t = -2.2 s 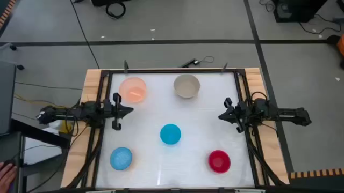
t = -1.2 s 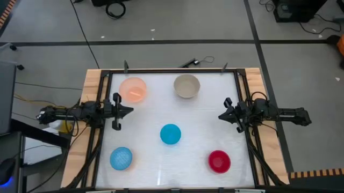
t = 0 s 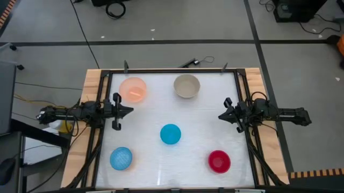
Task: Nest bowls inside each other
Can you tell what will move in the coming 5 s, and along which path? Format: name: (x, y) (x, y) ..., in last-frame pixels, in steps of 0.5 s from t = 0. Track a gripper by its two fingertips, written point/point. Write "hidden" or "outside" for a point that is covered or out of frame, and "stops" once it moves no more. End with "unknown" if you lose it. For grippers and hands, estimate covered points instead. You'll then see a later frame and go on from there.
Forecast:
beige bowl: (187, 86) (187, 86) (187, 86) (187, 86) (187, 86) (187, 86) (187, 86) (187, 86) (178, 86) (154, 80) (136, 82)
robot's left gripper: (133, 109)/(133, 110) (132, 102)/(132, 103) (131, 100)/(132, 100) (129, 96)/(129, 97) (128, 90)/(128, 90) (128, 88)/(129, 88) (129, 90)/(133, 93) (130, 91)/(134, 93) (131, 91)/(135, 93) (129, 88)/(132, 91) (128, 87)/(132, 90)
robot's right gripper: (219, 117)/(218, 116) (220, 120)/(219, 119) (219, 119)/(219, 117) (225, 85)/(225, 85) (219, 80)/(219, 80) (196, 79)/(197, 79) (197, 83)/(202, 82) (195, 88)/(200, 88) (190, 86)/(190, 86) (163, 75)/(163, 75) (141, 76)/(141, 76)

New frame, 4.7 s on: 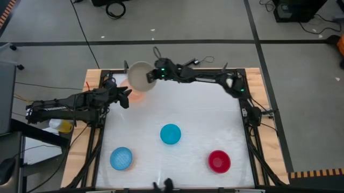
beige bowl: (142, 77) (132, 85) (135, 91) stops
teal bowl: (170, 134) (170, 134) (170, 134) (170, 134) (170, 134) (170, 134) (169, 132) (163, 125) (157, 117) (145, 100) (138, 91)
robot's left gripper: (128, 87)/(132, 90) (128, 88)/(132, 91) (127, 88)/(131, 91) (128, 113)/(129, 117) (125, 121)/(125, 126) (126, 133)/(125, 137) (127, 137)/(128, 141) (124, 141)/(126, 144) (123, 142)/(126, 145) (128, 133)/(131, 136) (129, 132)/(132, 135)
robot's right gripper: (150, 72)/(150, 72) (141, 80)/(141, 80) (140, 82)/(144, 80) (156, 77)/(160, 74) (177, 111)/(182, 106) (184, 127)/(187, 121) (177, 124)/(180, 120) (173, 130)/(176, 126) (168, 126)/(168, 126) (147, 92)/(147, 92) (141, 84)/(142, 84)

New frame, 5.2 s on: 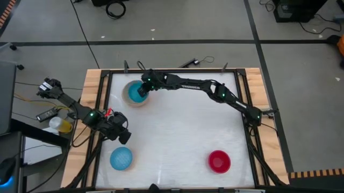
light blue patterned bowl: (121, 159) (121, 159) (121, 159) (121, 159) (122, 160) (125, 163) (128, 166) stops
robot's left gripper: (129, 131)/(131, 134) (128, 134)/(131, 137) (121, 145)/(123, 148) (115, 152)/(117, 155) (117, 151)/(118, 154) (124, 152)/(124, 152) (123, 140)/(123, 140) (124, 124)/(124, 124) (124, 120)/(124, 120) (129, 126)/(129, 126) (128, 134)/(128, 134)
robot's right gripper: (141, 86)/(142, 85) (141, 87)/(145, 84) (147, 98)/(150, 94) (149, 120)/(150, 114) (147, 134)/(149, 129) (144, 137)/(146, 131) (146, 113)/(148, 107) (141, 116)/(143, 109) (146, 124)/(147, 119) (145, 131)/(147, 126) (149, 144)/(151, 140)

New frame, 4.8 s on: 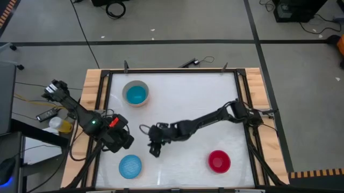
light blue patterned bowl: (130, 167) (130, 167) (130, 167) (130, 167) (134, 164) (141, 158) (145, 153) (146, 147) (148, 142) (141, 108) (137, 89)
robot's left gripper: (129, 132)/(129, 132) (126, 136)/(126, 137) (122, 141)/(124, 143) (117, 165)/(118, 167) (122, 170)/(124, 172) (132, 165)/(133, 167) (139, 162)/(140, 163) (140, 158)/(141, 160) (127, 147)/(128, 149) (125, 129)/(127, 131) (125, 103)/(127, 104)
robot's right gripper: (148, 145)/(150, 140) (149, 143)/(152, 139) (146, 151)/(150, 145) (143, 159)/(146, 151) (143, 159)/(146, 152) (149, 155)/(153, 148) (150, 151)/(152, 147) (151, 144)/(152, 144) (151, 132)/(151, 131) (144, 97)/(144, 97) (139, 84)/(139, 84)

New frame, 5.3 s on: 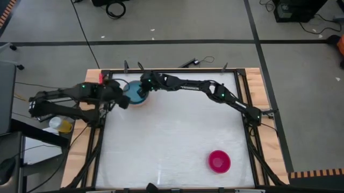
red bowl: (219, 162) (219, 162) (219, 162) (219, 162) (219, 162) (207, 155) (186, 139) (164, 118) (142, 98) (138, 94) (138, 94)
robot's left gripper: (121, 94)/(122, 95) (119, 91)/(121, 91) (124, 94)/(125, 95) (145, 114)/(146, 115) (147, 123)/(148, 124) (146, 124)/(147, 125) (138, 111)/(139, 113) (123, 98)/(125, 99) (120, 95)/(122, 96) (123, 93)/(125, 94) (146, 106)/(146, 106)
robot's right gripper: (140, 86)/(140, 85) (137, 86)/(141, 82) (159, 92)/(162, 86) (197, 131)/(199, 125) (218, 154)/(218, 148) (213, 152)/(213, 152) (172, 123)/(173, 122) (139, 96)/(139, 95) (142, 88)/(144, 86) (146, 83)/(151, 78) (169, 97)/(170, 92)

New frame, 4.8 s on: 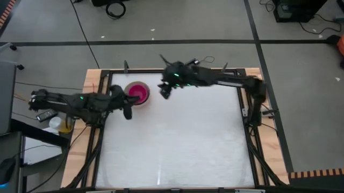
robot's left gripper: (139, 96)/(140, 97) (150, 114)/(150, 114) (138, 103)/(138, 103) (137, 107)/(137, 107) (131, 109)/(131, 109) (135, 111)/(135, 111) stops
robot's right gripper: (157, 85)/(161, 80) (187, 111)/(186, 107) (210, 104)/(210, 104) (216, 106)/(216, 106) (219, 109)/(219, 109) stops

